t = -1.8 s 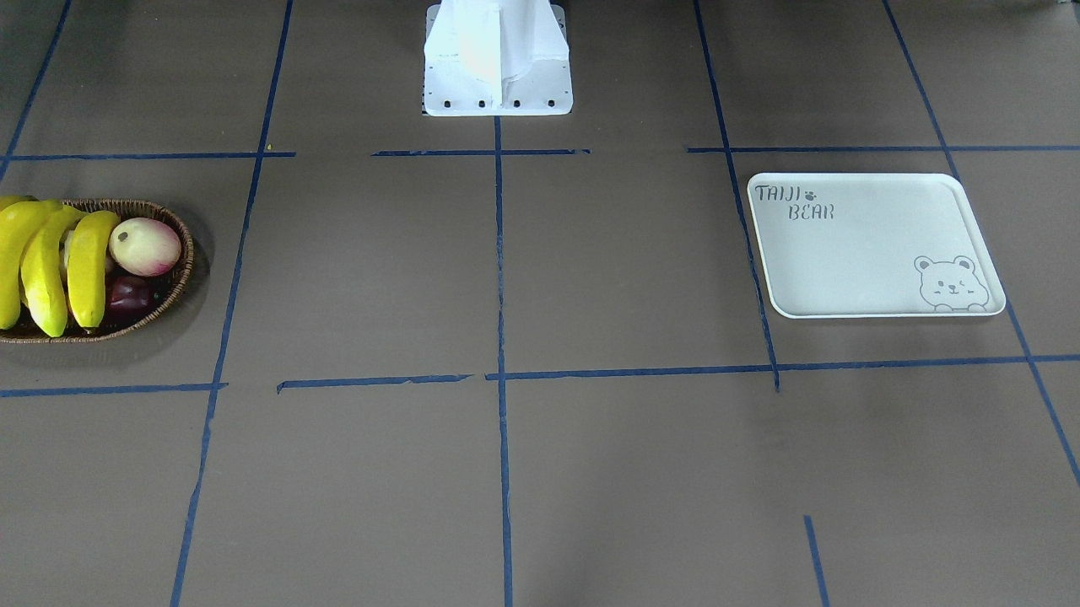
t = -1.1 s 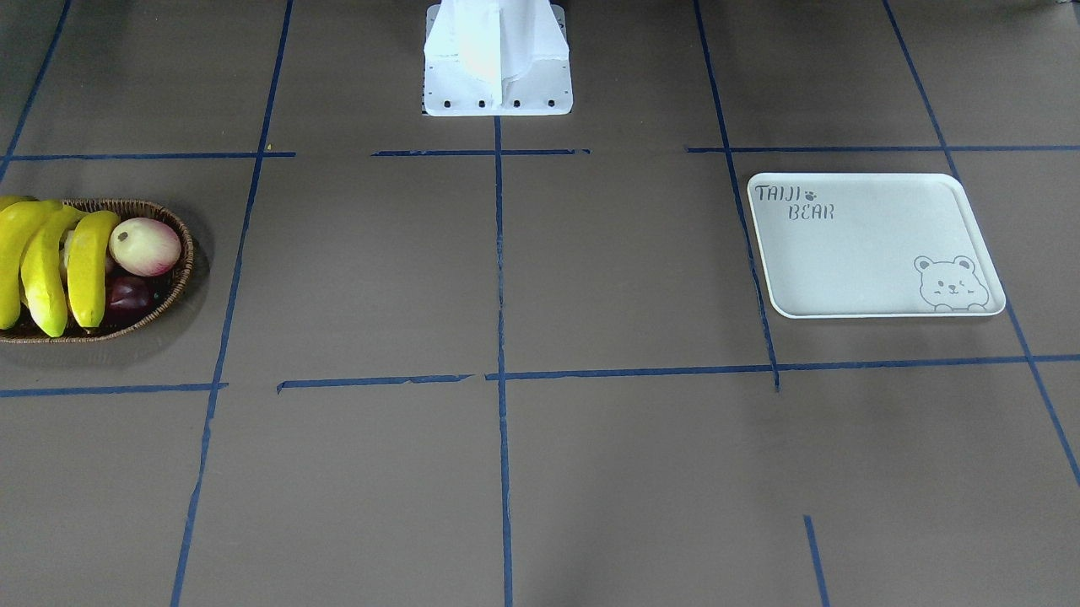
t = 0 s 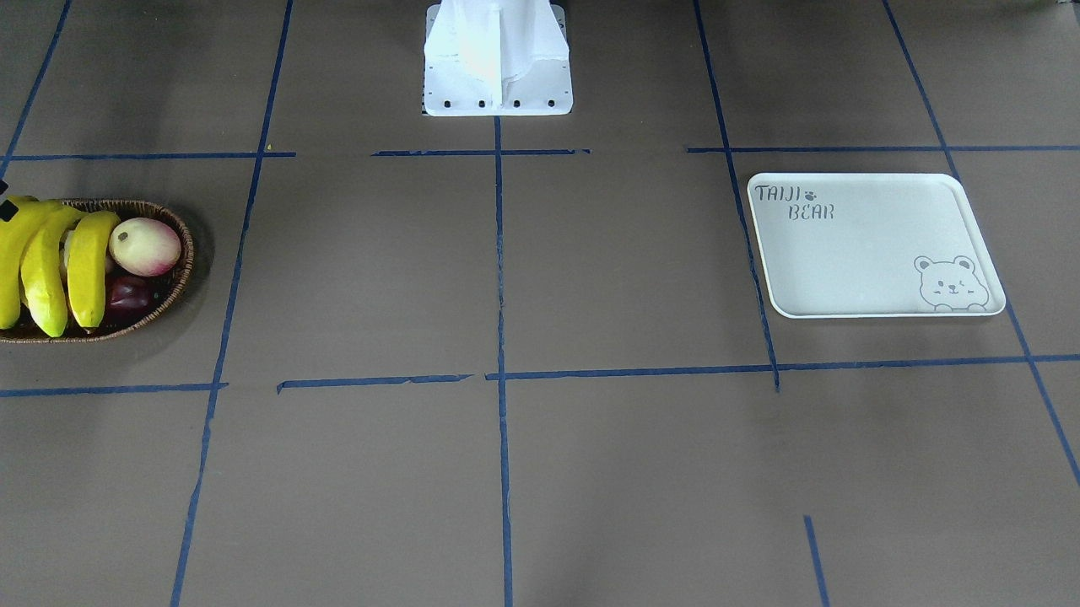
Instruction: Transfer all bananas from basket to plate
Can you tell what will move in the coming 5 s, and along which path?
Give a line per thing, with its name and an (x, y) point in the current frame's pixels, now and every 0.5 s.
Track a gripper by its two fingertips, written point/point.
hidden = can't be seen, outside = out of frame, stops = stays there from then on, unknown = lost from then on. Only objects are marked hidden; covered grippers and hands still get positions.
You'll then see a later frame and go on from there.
yellow banana: (12, 258) (9, 262) (7, 267) (12, 273) (18, 280) (95, 278) (229, 265) (337, 234) (445, 202) (544, 173) (557, 169)
robot's left gripper: outside outside outside outside outside outside/(1078, 200) (1040, 231)/(983, 218) (861, 226)/(814, 220) (713, 194)/(667, 201) (617, 187)/(571, 201) (587, 181)/(542, 196)
robot's right gripper: (12, 215)/outside (41, 230)/outside (39, 234)/(5, 226) (20, 229)/outside (15, 227)/outside (119, 232)/(91, 239) (244, 212)/(221, 224) (386, 190)/(366, 205) (500, 146)/(480, 164) (553, 121)/(532, 139) (563, 116)/(542, 134)

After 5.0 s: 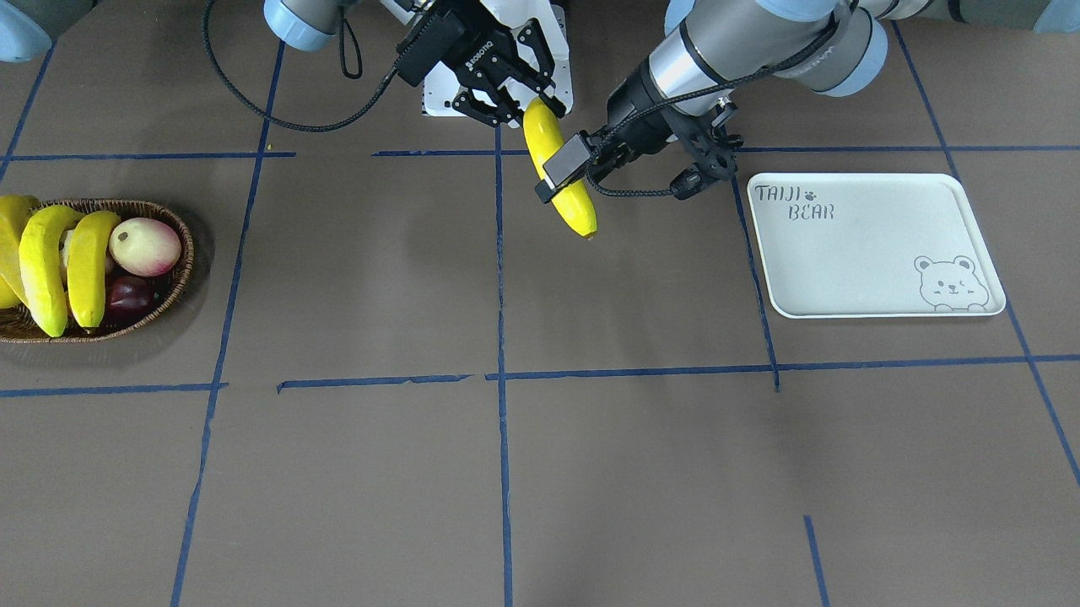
yellow banana: (557, 169) (557, 169) (576, 176) (598, 184) (711, 212) (831, 236) (916, 249) (950, 255) stops
robot's left gripper: (587, 181)/(542, 196) (571, 175)/(530, 192) (554, 182)/(536, 190) (575, 192)/(558, 200) (711, 238)/(698, 247) (863, 254)/(851, 265) (938, 266)/(927, 276) (970, 265)/(953, 278) (1005, 251)/(977, 270) (994, 249)/(964, 261) (983, 249)/(952, 261)
robot's right gripper: (563, 116)/(542, 134) (563, 116)/(542, 135) (565, 112)/(539, 135) (562, 98)/(511, 142) (496, 165)/(437, 190) (426, 210)/(363, 223) (402, 224)/(336, 234) (399, 225)/(334, 235) (367, 225)/(302, 235) (245, 203)/(178, 215) (102, 185)/(28, 204)

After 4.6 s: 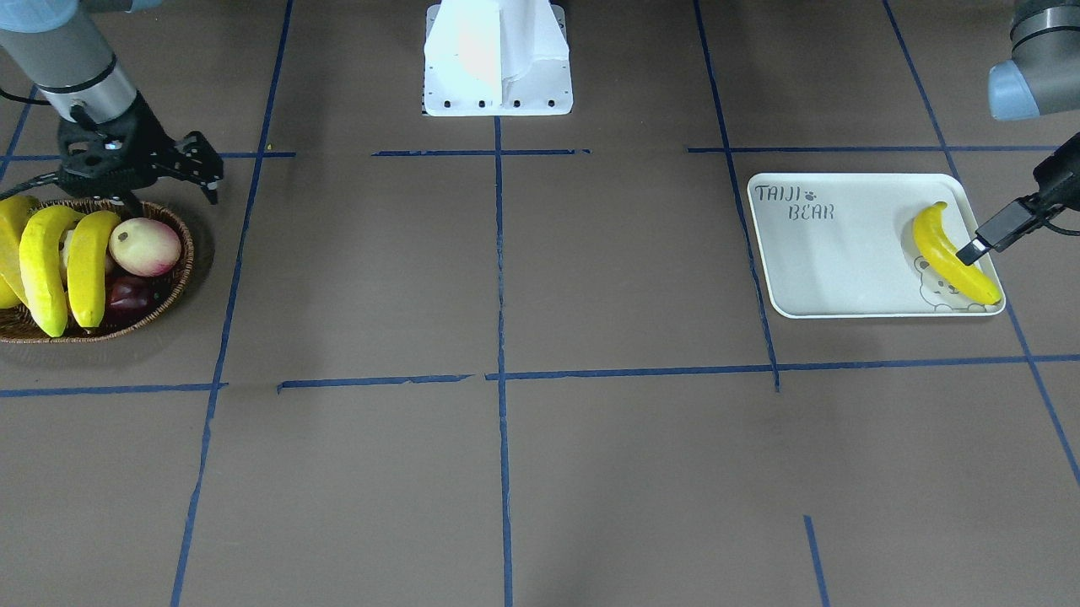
darker yellow banana: (8, 246) (8, 246) (8, 246) (8, 246) (7, 250) (6, 267) (16, 284) (88, 288) (159, 292) (237, 293) (372, 269)
robot's left gripper: (991, 249)/(961, 261) (982, 249)/(951, 261) (979, 249)/(948, 260) (978, 249)/(947, 260) (978, 248)/(947, 259) (978, 248)/(947, 259) (978, 248)/(947, 259) (960, 249)/(927, 256) (898, 264)/(863, 262) (766, 257)/(732, 258) (648, 245)/(617, 258)
robot's right gripper: (217, 200)/(149, 213) (79, 183)/(5, 204) (23, 202)/outside (21, 211)/outside (25, 216)/outside (24, 223)/outside outside outside (90, 254)/(63, 270) (235, 241)/(212, 257) (376, 220)/(354, 235)

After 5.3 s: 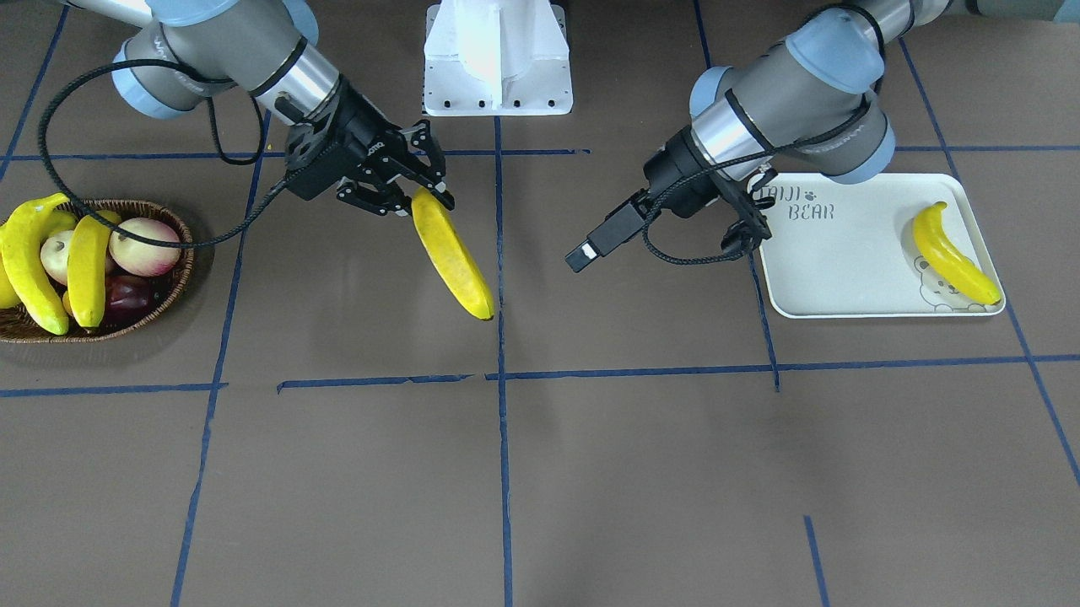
darker yellow banana: (451, 255) (476, 242) (502, 230) (541, 233) (595, 250) (648, 267) (730, 270) (851, 254) (916, 252) stops
robot's left gripper: (597, 245)/(572, 265) (537, 229)/(512, 249) (514, 233)/(489, 252) (503, 250)/(495, 259) (512, 257)/(505, 266) (588, 282)/(581, 291) (766, 302)/(760, 311) (881, 273)/(873, 282) (943, 263)/(928, 275) (983, 245)/(955, 262) (968, 245)/(938, 255)
robot's right gripper: (450, 206)/(427, 221) (500, 190)/(478, 205) (513, 180)/(491, 194) (519, 173)/(491, 191) (518, 157)/(464, 193) (458, 190)/(398, 213) (366, 234)/(299, 246) (282, 242)/(209, 256) (268, 237)/(194, 252) (209, 227)/(133, 245) (88, 198)/(10, 218)

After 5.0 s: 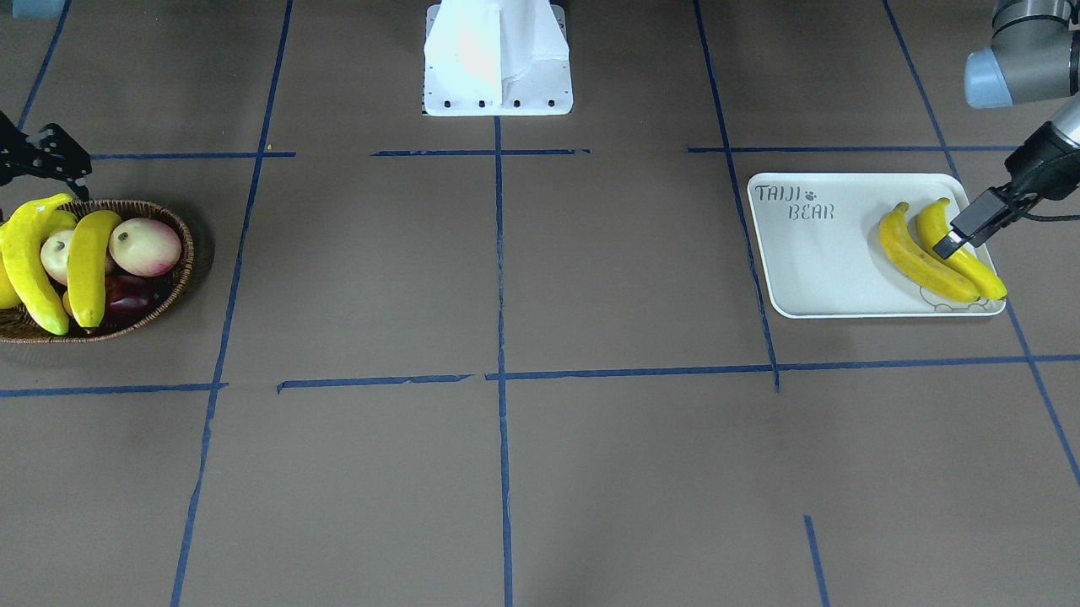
bright yellow curved banana: (29, 265) (29, 265) (29, 265) (28, 267) (27, 268) (16, 276) (20, 284) (119, 286) (231, 279) (356, 263) (457, 250)
robot's left gripper: (967, 245)/(938, 255) (960, 245)/(930, 255) (959, 246)/(928, 255) (958, 246)/(927, 255) (958, 246)/(927, 255) (958, 246)/(927, 255) (950, 247)/(919, 256) (872, 260)/(842, 269) (757, 256)/(730, 274) (677, 244)/(645, 272) (584, 232)/(550, 265)
robot's right gripper: (86, 198)/(8, 218) (41, 202)/outside (39, 218)/outside (49, 225)/outside (52, 228)/(8, 224) (47, 228)/(16, 225) (8, 229)/outside (80, 249)/(46, 253) (256, 246)/(226, 253) (373, 223)/(344, 228) (454, 219)/(426, 221)

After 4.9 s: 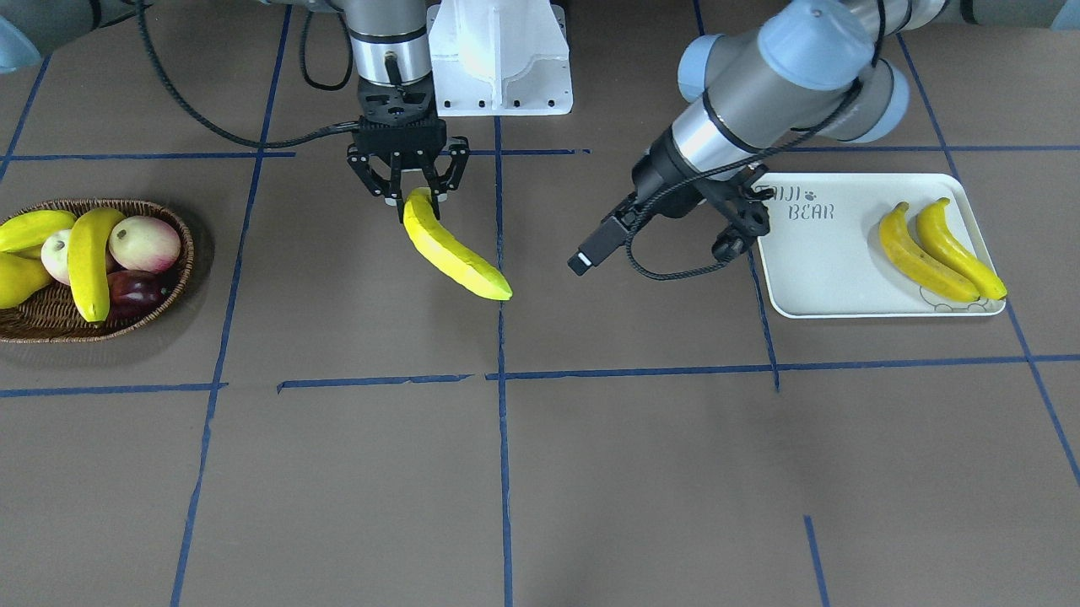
bright yellow curved banana: (449, 251) (483, 247) (515, 243) (518, 241) (521, 240) (596, 245) (687, 252) (758, 258) (814, 262) (871, 267) (898, 270)
robot's left gripper: (611, 236)/(577, 268) (536, 223)/(501, 257) (523, 225)/(490, 258) (509, 240)/(496, 254) (514, 242)/(500, 257) (547, 259)/(534, 275) (662, 273)/(650, 287) (786, 243)/(773, 255) (876, 247)/(861, 256) (915, 263)/(889, 277) (916, 243)/(879, 260)
robot's right gripper: (434, 217)/(405, 219) (488, 215)/(460, 217) (499, 209)/(471, 211) (497, 207)/(469, 209) (512, 186)/(448, 192) (490, 159)/(420, 167) (402, 168)/(327, 178) (269, 204)/(188, 219) (185, 207)/(101, 226) (177, 210)/(93, 229) (171, 210)/(87, 228)

